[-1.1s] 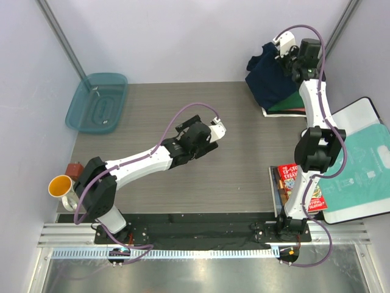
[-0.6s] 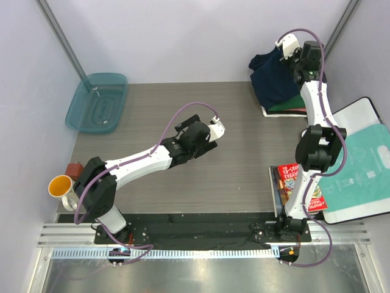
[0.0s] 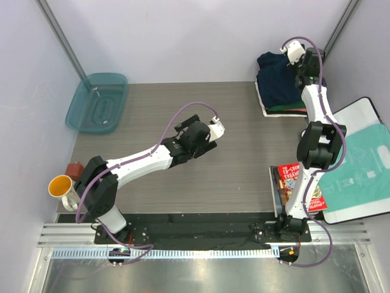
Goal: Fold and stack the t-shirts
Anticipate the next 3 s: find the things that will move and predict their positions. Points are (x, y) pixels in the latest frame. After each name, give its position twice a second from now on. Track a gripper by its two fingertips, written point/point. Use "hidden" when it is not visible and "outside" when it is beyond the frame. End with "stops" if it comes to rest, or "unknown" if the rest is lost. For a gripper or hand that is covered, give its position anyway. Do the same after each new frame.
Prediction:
navy t-shirt: (285, 81) (288, 82) (288, 85) (294, 85) (294, 85) (293, 85) (290, 84)
left gripper: (197, 115)/(216, 144) (197, 114)/(216, 142) (198, 114)/(216, 142) (190, 112)/(207, 141) (187, 112)/(204, 140) (185, 106)/(204, 135) (179, 92)/(204, 118)
right gripper: (289, 65)/(291, 69) (320, 58)/(331, 74) (294, 69)/(299, 79) (264, 87)/(270, 100) (263, 88)/(269, 106) (268, 82)/(272, 102) (272, 68)/(278, 87)

